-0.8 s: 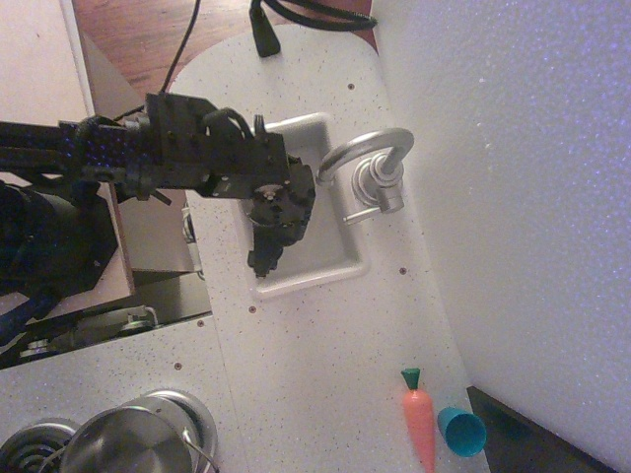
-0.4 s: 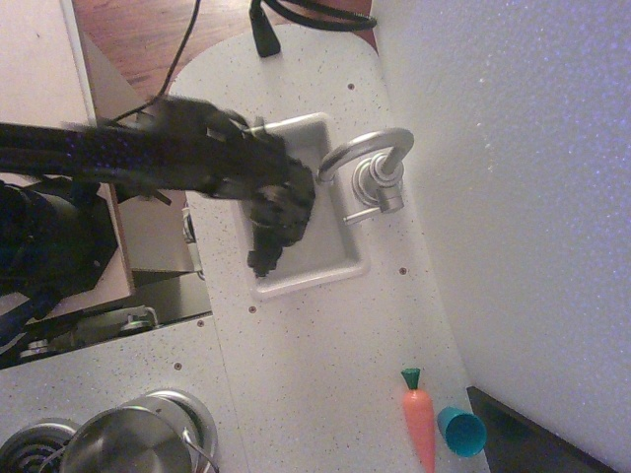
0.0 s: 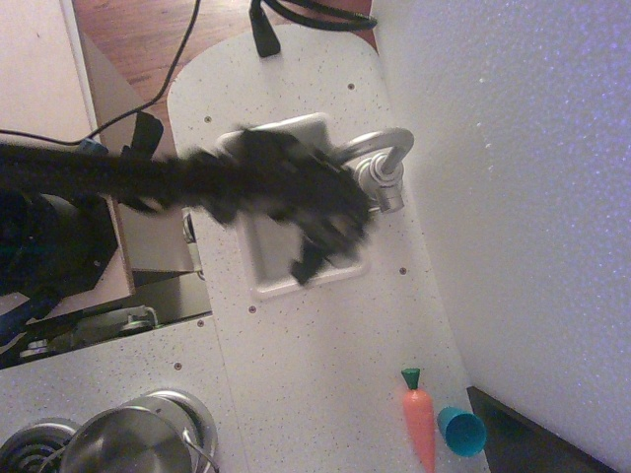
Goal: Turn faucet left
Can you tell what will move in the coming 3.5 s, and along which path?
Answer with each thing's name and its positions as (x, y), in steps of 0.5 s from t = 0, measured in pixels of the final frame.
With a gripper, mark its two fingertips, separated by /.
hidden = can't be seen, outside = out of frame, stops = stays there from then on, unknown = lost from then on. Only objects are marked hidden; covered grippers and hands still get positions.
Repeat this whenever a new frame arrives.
black robot gripper: (300, 284)/(308, 279) (305, 288)/(313, 283) (310, 293)/(319, 288) (313, 295)/(321, 290) (302, 266)/(311, 262) (294, 230)/(305, 228) (299, 226)/(310, 223) (324, 214)/(334, 211)

